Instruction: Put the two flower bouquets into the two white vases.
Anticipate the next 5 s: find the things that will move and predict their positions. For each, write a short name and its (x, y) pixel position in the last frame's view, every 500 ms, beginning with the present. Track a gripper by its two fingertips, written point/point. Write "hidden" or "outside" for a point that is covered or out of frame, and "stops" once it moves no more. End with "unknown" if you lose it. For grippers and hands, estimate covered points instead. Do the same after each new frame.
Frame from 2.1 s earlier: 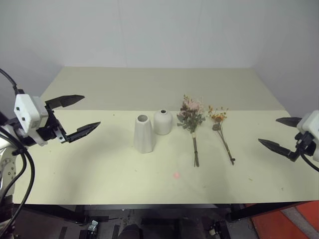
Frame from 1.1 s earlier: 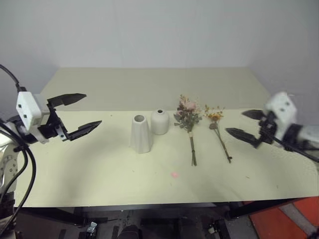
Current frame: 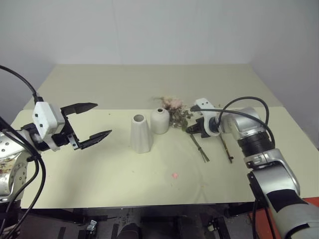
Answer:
pink rose bouquet: (180, 121) (187, 55) (176, 30) (151, 40) (144, 41) (144, 43) (149, 46) (154, 46) (157, 40) (154, 40) (152, 43)
left gripper: (98, 105)/(112, 130) (91, 101)/(107, 127) (83, 100)/(99, 125) (79, 102)/(95, 127) (76, 105)/(93, 129) (75, 104)/(92, 128) (75, 106)/(92, 130) (76, 103)/(93, 128) stops
right gripper: (187, 128)/(185, 131) (191, 78)/(189, 80) (170, 41)/(167, 42) (143, 65)/(140, 67) (138, 66)/(135, 68) (138, 70)/(135, 71) (141, 74)/(138, 75) (145, 74)/(142, 75) (147, 67)/(144, 69) (145, 68)/(142, 69) (145, 70)/(142, 72)

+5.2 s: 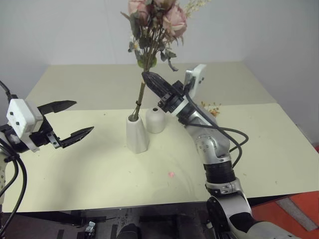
pink rose bouquet: (152, 44) (156, 44) (158, 44) (152, 44) (143, 49) (136, 53) (122, 69) (121, 78) (123, 85) (125, 90) (125, 90)
left gripper: (77, 102)/(94, 126) (77, 102)/(94, 127) (77, 102)/(95, 127) (78, 102)/(95, 127) (77, 102)/(94, 127) (78, 105)/(95, 129) (75, 107)/(91, 131) (78, 110)/(92, 132) (82, 113)/(93, 133) (88, 117)/(96, 136) (91, 119)/(98, 137)
right gripper: (145, 71)/(142, 73) (147, 71)/(144, 73) (148, 71)/(145, 72) (144, 73)/(141, 74) (138, 83)/(135, 84) (134, 88)/(132, 89) (135, 93)/(127, 100) (160, 104)/(153, 112) (192, 117)/(188, 124) (214, 129)/(212, 133) (220, 130)/(218, 133)

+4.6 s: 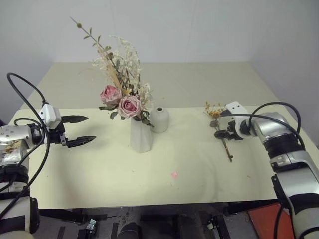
pink rose bouquet: (125, 90) (125, 90) (124, 90) (122, 90) (120, 91) (118, 91) (116, 92) stops
yellow dried flower bouquet: (218, 127) (219, 124) (210, 61) (196, 35) (193, 41) (182, 51) (176, 57) (173, 62) (168, 62) (167, 62) (163, 63)
left gripper: (89, 118)/(97, 137) (91, 119)/(98, 138) (96, 118)/(103, 139) (104, 115)/(110, 137) (102, 120)/(109, 141) (96, 123)/(104, 144) (94, 124)/(103, 144) (92, 125)/(102, 146) stops
right gripper: (216, 132)/(214, 135) (221, 129)/(218, 132) (205, 75)/(203, 77) (187, 49)/(185, 50) (180, 55)/(178, 57) (171, 65)/(168, 66) (166, 70)/(164, 71) (164, 75)/(162, 76) (159, 76)/(157, 77) (159, 76)/(156, 77) (156, 78)/(153, 79)

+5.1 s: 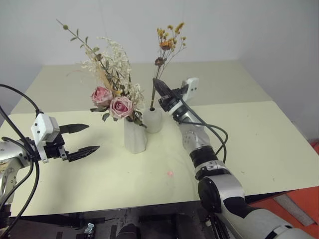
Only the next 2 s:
pink rose bouquet: (116, 92) (117, 91) (120, 91) (124, 91) (124, 91)
yellow dried flower bouquet: (162, 63) (158, 74) (156, 87) stops
left gripper: (89, 126)/(100, 146) (89, 124)/(100, 144) (89, 121)/(100, 143) (86, 123)/(98, 146) (80, 126)/(93, 150)
right gripper: (155, 78)/(153, 79) (160, 84)/(152, 86) (202, 95)/(189, 103) (263, 109)/(255, 126) (280, 117)/(273, 137)

